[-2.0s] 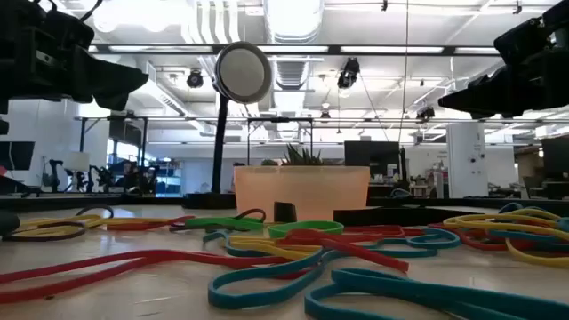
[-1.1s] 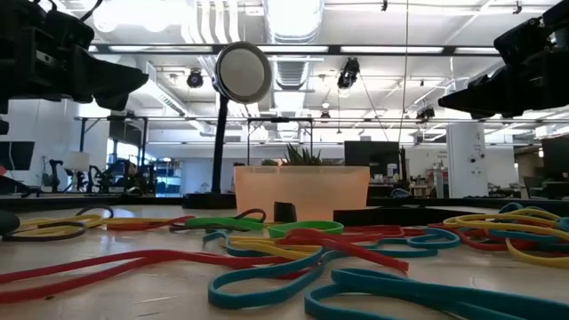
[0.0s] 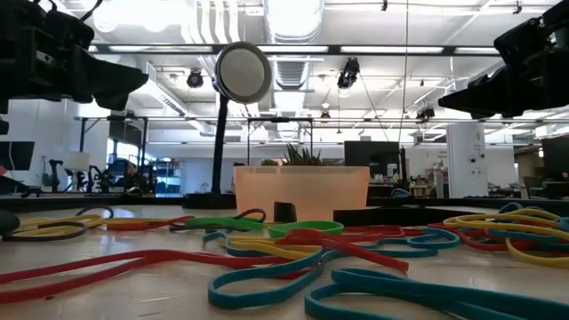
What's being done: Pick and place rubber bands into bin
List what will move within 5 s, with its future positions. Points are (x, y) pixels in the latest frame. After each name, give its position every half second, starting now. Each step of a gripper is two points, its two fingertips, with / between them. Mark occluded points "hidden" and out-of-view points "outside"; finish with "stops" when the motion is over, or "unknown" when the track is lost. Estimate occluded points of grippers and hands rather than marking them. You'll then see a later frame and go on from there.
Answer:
robot's left gripper: (148, 91)/(142, 88) (148, 91)/(142, 88) (148, 91)/(142, 85) (147, 40)/(141, 33) (142, 24)/(135, 16) (147, 57)/(139, 49) (157, 77)/(151, 69) outside outside outside outside
robot's right gripper: (442, 103)/(439, 104) (442, 103)/(439, 104) (442, 103)/(439, 104) (439, 86)/(437, 89) (439, 84)/(436, 87) (439, 66)/(436, 70) (442, 38)/(438, 43) (442, 5)/(437, 12) outside (412, 10)/(405, 16) (434, 93)/(425, 97)

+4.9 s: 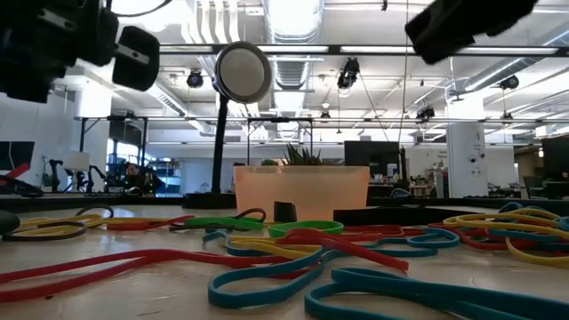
short wide black rubber band: (4, 222) (4, 222) (4, 222) (4, 222) (4, 222) (4, 222) (4, 222) (4, 222) (4, 222) (18, 203) (32, 183)
robot's left gripper: outside outside (208, 23)/(203, 18) (212, 24)/(211, 37) (152, 59)/(143, 64) (29, 120)/(7, 124) outside outside outside outside outside
robot's right gripper: (426, 53)/(417, 59) (444, 188)/(437, 186) (441, 135)/(434, 136) (467, 134)/(459, 135) (466, 119)/(459, 120) (459, 104)/(453, 104) stops

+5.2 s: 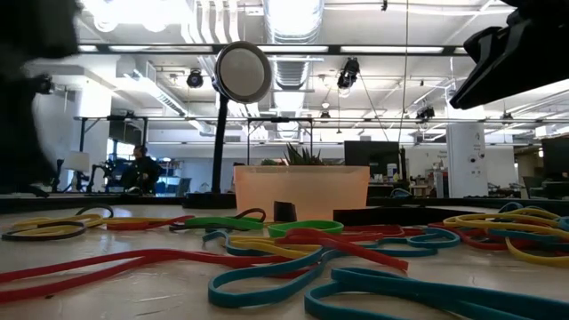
short wide black rubber band: (37, 175) (137, 159) (236, 142) (300, 149) (311, 190) (316, 206) stops
robot's left gripper: (53, 163)/(53, 163) (244, 82)/(244, 82) (290, 124)/(290, 124) (291, 125)/(292, 130) (299, 138)/(300, 143) (272, 99)/(273, 102) (203, 28)/(201, 31) (201, 46)/(199, 54) (200, 47)/(198, 55) (206, 37)/(204, 45) (206, 38)/(204, 47)
robot's right gripper: (459, 106)/(453, 106) (458, 106)/(453, 106) (458, 108)/(453, 107) (461, 118)/(456, 117) (461, 117)/(455, 116) (459, 119)/(453, 119) (446, 154)/(440, 153) (444, 208)/(440, 202) (441, 223)/(437, 218) (440, 206)/(437, 201) (444, 218)/(441, 213)

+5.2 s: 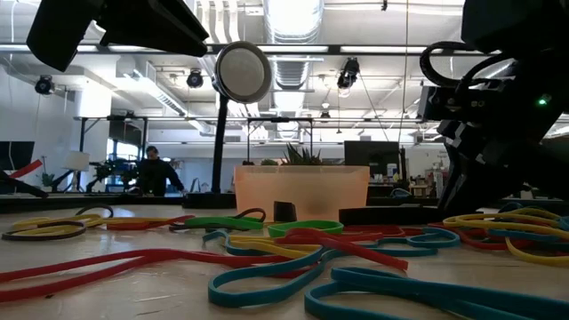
long black rubber band: (409, 216) (396, 192) (384, 169) (371, 145) (321, 140) (320, 169) (319, 190) (317, 210) stops
robot's left gripper: (206, 38)/(204, 47) (205, 39)/(204, 48) (205, 39)/(204, 48) (205, 39)/(204, 48) (205, 40)/(203, 49) (203, 43)/(202, 52) (203, 44)/(201, 53) (179, 94)/(173, 104) (113, 148)/(105, 157) (104, 175)/(97, 184) (108, 200)/(100, 209)
robot's right gripper: (445, 219)/(442, 214) (447, 223)/(447, 223) (425, 188)/(425, 188) (344, 89)/(344, 89) (312, 89)/(312, 89) (313, 141)/(313, 141) (310, 149)/(311, 147) (317, 126)/(315, 127) (377, 91)/(363, 97) (393, 33)/(377, 41) (394, 40)/(381, 46)

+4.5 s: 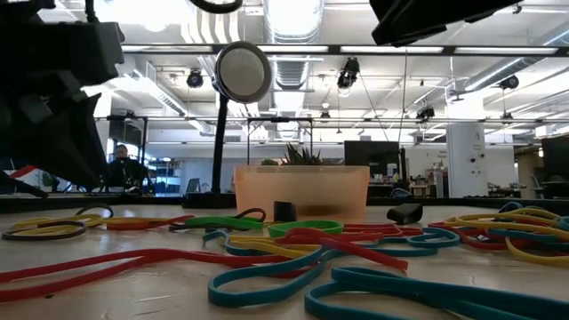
thin dark purple rubber band: (92, 214) (88, 217) (98, 211) (108, 205) (146, 174) (215, 96) (250, 55) (244, 47) (263, 32) (271, 74) (288, 121)
thin dark brown rubber band: (44, 231) (44, 231) (52, 230) (60, 229) (79, 222) (186, 141) (247, 89) (242, 63) (262, 39) (268, 81) (287, 125)
yellow rubber band: (56, 225) (56, 225) (64, 221) (72, 218) (104, 203) (195, 191) (240, 172) (202, 170) (166, 218) stops
yellow rubber band: (130, 221) (130, 221) (131, 218) (133, 214) (147, 198) (227, 206) (275, 219) (269, 231) stops
robot's left gripper: (104, 175)/(97, 184) (108, 200)/(100, 209) (106, 206)/(99, 214) (112, 193)/(112, 194) (168, 133)/(167, 133) outside outside outside outside (281, 58)/(281, 59) (294, 97)/(294, 97)
robot's right gripper: (393, 33)/(377, 41) (394, 40)/(381, 46) (396, 46)/(383, 51) (396, 50)/(386, 54) (396, 50)/(386, 55) (398, 55)/(389, 59) stops

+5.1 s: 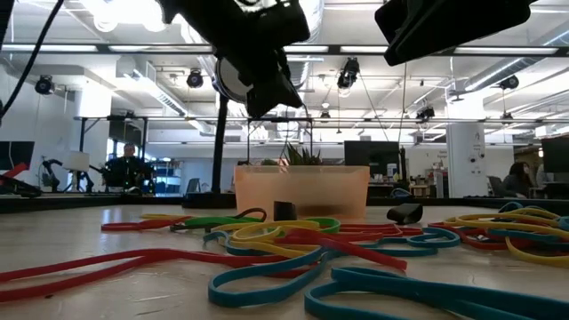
thin dark purple rubber band: (293, 132) (292, 153) (288, 151) (287, 152) (287, 156) hidden hidden hidden hidden hidden hidden
thin dark brown rubber band: (293, 135) (292, 156) (288, 154) (287, 155) (287, 159) hidden hidden hidden hidden hidden hidden
robot's left gripper: (296, 102)/(296, 103) (295, 128)/(295, 129) (289, 123)/(289, 123) (284, 123)/(284, 124) (286, 124)/(287, 126) (284, 112)/(285, 116) (254, 15)/(252, 15) outside outside (215, 6)/(209, 5) (216, 9)/(211, 9)
robot's right gripper: (400, 57)/(391, 61) (401, 59)/(392, 63) (401, 60)/(393, 64) (402, 61)/(393, 65) (402, 62)/(393, 65) (441, 148)/(434, 147) (422, 184)/(417, 180) (414, 204)/(410, 199) (418, 211)/(409, 202) (417, 212)/(403, 198) (418, 211)/(405, 198)

